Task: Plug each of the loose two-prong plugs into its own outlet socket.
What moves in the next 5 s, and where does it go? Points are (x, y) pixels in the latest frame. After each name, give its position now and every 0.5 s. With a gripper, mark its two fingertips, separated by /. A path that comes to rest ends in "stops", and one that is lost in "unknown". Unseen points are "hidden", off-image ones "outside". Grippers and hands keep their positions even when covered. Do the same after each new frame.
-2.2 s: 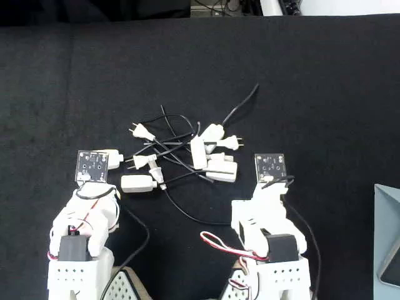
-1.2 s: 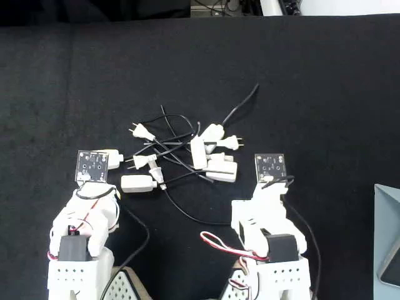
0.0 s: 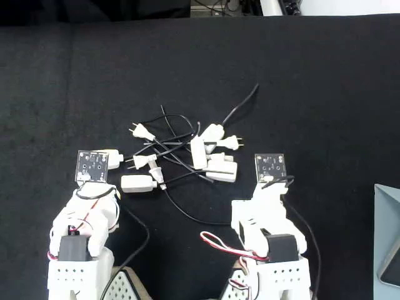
white two-prong plug with black cord: (156, 174) (156, 174) (156, 174) (156, 174) hidden hidden (156, 175) (159, 170) (179, 133) (208, 98) hidden
white outlet socket with black cord: (138, 183) (138, 183) (138, 183) (138, 183) (138, 183) (138, 183) (138, 185) (139, 196) (140, 202) (141, 206) (141, 206)
left gripper: (104, 191)/(110, 192) (106, 197)/(112, 199) (77, 181)/(83, 179) (64, 181)/(70, 179) stops
right gripper: (254, 201)/(260, 201) (254, 201)/(260, 201) (252, 194)/(258, 194) (228, 156)/(234, 154) (187, 164)/(199, 157) (153, 172)/(169, 161) (148, 179)/(164, 171) (154, 173)/(165, 168) (176, 138)/(188, 135) (205, 105)/(218, 105) (245, 130)/(256, 136)

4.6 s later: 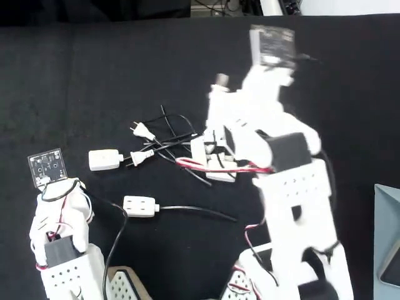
white two-prong plug with black cord: (220, 92) hidden (248, 152) hidden (251, 156) (251, 160) (251, 164) (260, 175) (267, 184) hidden hidden
right gripper: (216, 99)/(230, 101) (252, 138)/(263, 144) (248, 152)/(259, 154) (250, 157)/(252, 148) (252, 162)/(251, 150) (253, 166)/(251, 154) (253, 170)/(251, 159) (262, 181)/(261, 170) (267, 190)/(268, 178) (267, 193)/(272, 175) (267, 192)/(271, 178)

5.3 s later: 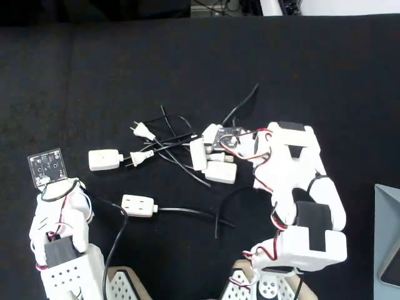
right gripper: (267, 192)/(270, 180) (271, 186)/(273, 175) (271, 164)/(279, 155) (270, 157)/(281, 150) (264, 168)/(276, 162) (260, 170)/(275, 163) (259, 176)/(275, 167) (258, 175)/(274, 167) stops

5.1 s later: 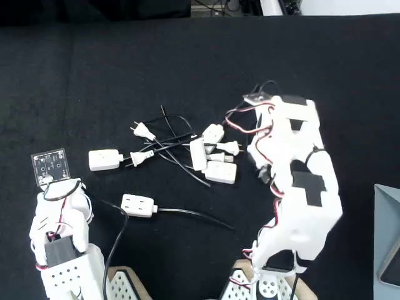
white two-prong plug with black cord: (264, 170) hidden hidden hidden hidden hidden hidden hidden (216, 165) stops
left gripper: (68, 183)/(74, 182) (64, 173)/(69, 172) (81, 146)/(86, 146) (124, 133)/(128, 133) (154, 139)/(158, 140) (169, 151)/(172, 153) (177, 160)/(183, 168) (159, 163)/(168, 182) (126, 163)/(137, 196) (118, 169)/(128, 205) (128, 179)/(134, 212)
right gripper: (259, 175)/(271, 168) (254, 166)/(265, 159) (219, 169)/(230, 161) (188, 184)/(199, 175) (176, 191)/(186, 181) (174, 190)/(184, 180) (175, 189)/(184, 179) (184, 182)/(194, 172) (200, 170)/(209, 161) (207, 166)/(216, 156) (209, 166)/(218, 156)

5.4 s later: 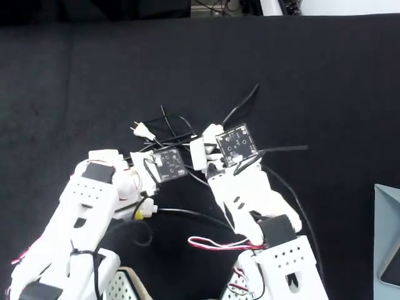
white two-prong plug with black cord: (219, 165) (219, 165) (219, 165) (219, 165) (219, 165) (219, 165) (219, 165) (219, 165) (214, 167) (203, 170) (173, 181)
white outlet socket with black cord: (139, 206) (143, 198) (145, 192) (146, 192) (147, 193) (147, 193) hidden hidden (138, 186) stops
left gripper: (136, 186)/(139, 218) (140, 184)/(145, 208) (142, 182)/(151, 201) (141, 183)/(154, 199) (142, 184)/(157, 198) (140, 181)/(155, 200) (136, 171)/(150, 185) (131, 176)/(146, 187) (116, 176)/(138, 189) (87, 170)/(112, 177) (50, 186)/(78, 186)
right gripper: (211, 166)/(219, 156) (211, 166)/(219, 156) (211, 166)/(219, 156) (211, 166)/(219, 156) (211, 166)/(219, 156) (211, 166)/(219, 156) (211, 166)/(219, 156) (211, 166)/(219, 156) (205, 168)/(214, 158) (192, 173)/(201, 164) (159, 185)/(168, 175)

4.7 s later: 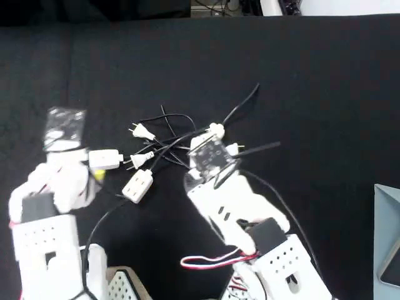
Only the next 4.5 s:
white two-prong plug with black cord: (199, 172) (157, 181) (135, 180) (131, 179) hidden hidden hidden hidden hidden hidden
left gripper: (75, 167)/(102, 172) (49, 189)/(76, 187) (47, 193)/(74, 187) stops
right gripper: (187, 175)/(196, 166) (146, 186)/(155, 176) (127, 187)/(136, 177) (122, 188)/(131, 178) (121, 188)/(131, 178) (120, 191)/(130, 181) (122, 192)/(132, 182) (124, 193)/(134, 183) stops

